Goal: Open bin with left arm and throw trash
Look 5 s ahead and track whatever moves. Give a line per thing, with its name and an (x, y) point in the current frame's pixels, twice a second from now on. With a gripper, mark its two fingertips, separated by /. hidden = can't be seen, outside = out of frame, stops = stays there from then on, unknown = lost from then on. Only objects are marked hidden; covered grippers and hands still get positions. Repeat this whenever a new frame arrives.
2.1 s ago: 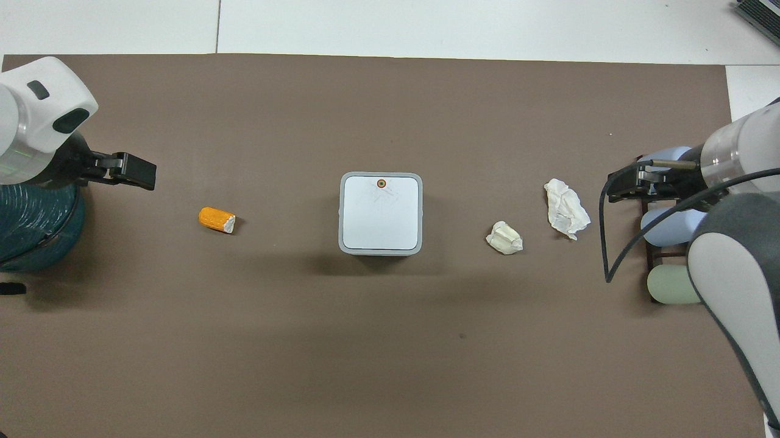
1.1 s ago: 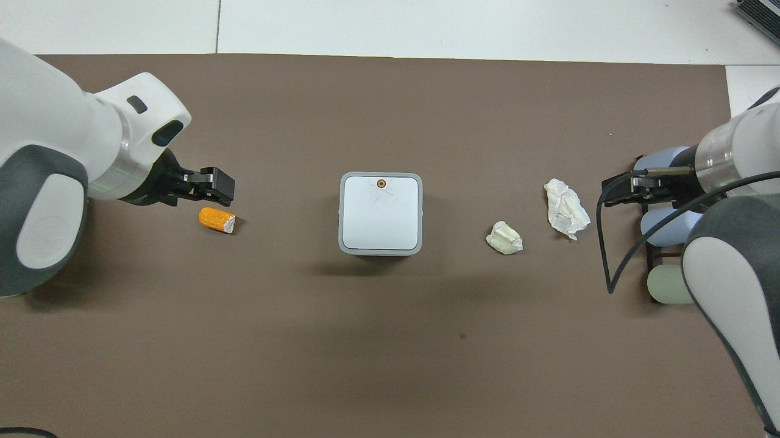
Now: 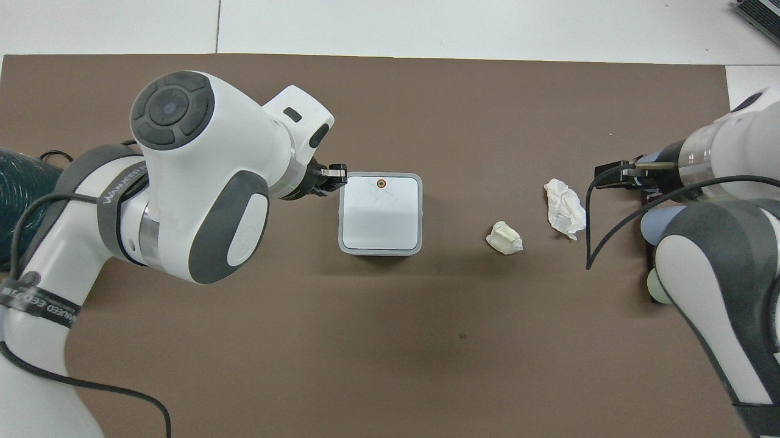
white bin lid: (380, 213) (380, 213) (380, 213) (380, 213) (380, 225) (380, 240) stops
large crumpled white tissue: (565, 208) (565, 208) (565, 208) (565, 208) (565, 204) (564, 197) (511, 185) (428, 178) (397, 193) (374, 206) (377, 208)
robot's left gripper: (325, 188)/(324, 188) (363, 189)/(363, 189) (379, 190)/(379, 190) (382, 197)/(382, 197) (315, 177)/(315, 178) (247, 156)/(236, 157) (235, 186)/(190, 175) (223, 208)/(189, 182) (217, 225)/(192, 191) (226, 232)/(203, 197) (236, 235)/(218, 207)
robot's right gripper: (657, 184)/(600, 181) (621, 179)/(573, 175) (592, 195)/(550, 192) (592, 207)/(551, 204) (575, 210)/(561, 209) (553, 187)/(551, 187) (478, 173)/(477, 172) (418, 190)/(416, 189) (396, 200)/(392, 197) (405, 217)/(375, 196) (464, 193)/(421, 173)

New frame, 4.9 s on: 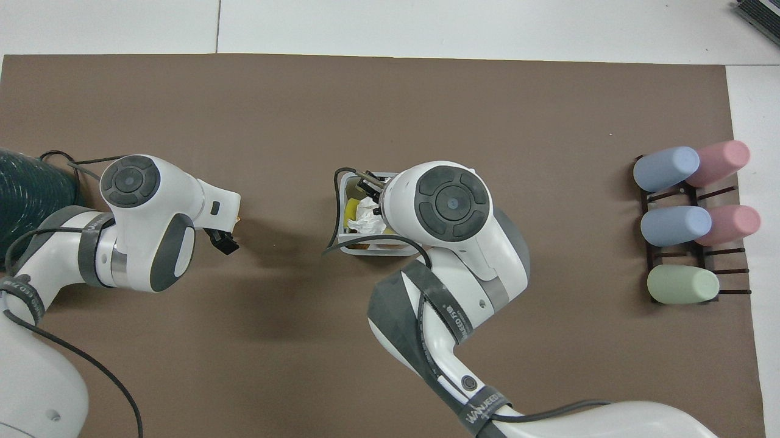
orange cylindrical scrap: hidden hidden hidden (238, 190) hidden hidden (358, 220) stops
small crumpled paper wad: hidden hidden (505, 238) (505, 238) (501, 225) (529, 189) (537, 169) (450, 160) (401, 173) (379, 181) (392, 223)
robot's left gripper: (235, 235)/(216, 205) (233, 230)/(221, 218) (235, 208)/(218, 198) (302, 198)/(281, 196) (369, 210)/(348, 211) (393, 214)/(352, 216) (368, 201)/(317, 206) (254, 163)/(200, 167) (149, 154)/(92, 150) (132, 155)/(72, 149) (127, 163)/(65, 157)
robot's right gripper: (443, 198)/(401, 173) (504, 208)/(461, 199) (523, 240)/(489, 238) (505, 238)/(504, 238) (522, 203)/(520, 203) (551, 180)/(549, 179) (536, 171)/(534, 170) (452, 163)/(451, 162) (384, 191)/(383, 190) (405, 216)/(374, 201) (476, 183)/(426, 161)

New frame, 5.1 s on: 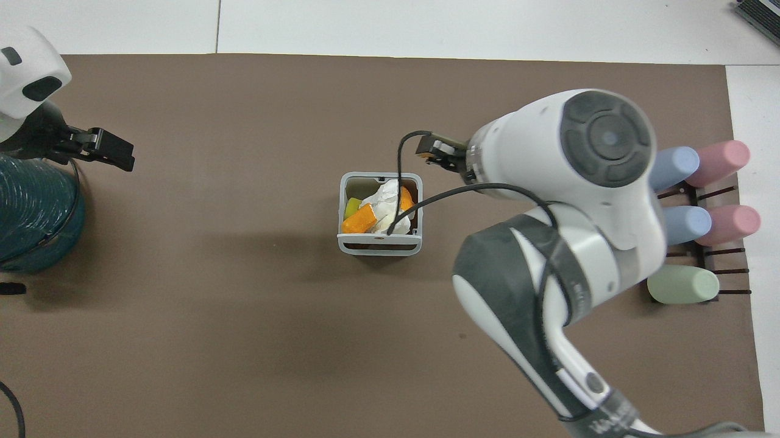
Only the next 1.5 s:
robot's right gripper: (501, 176)/(449, 155) (626, 169)/(568, 155) (690, 187)/(627, 172) (694, 198)/(629, 187)

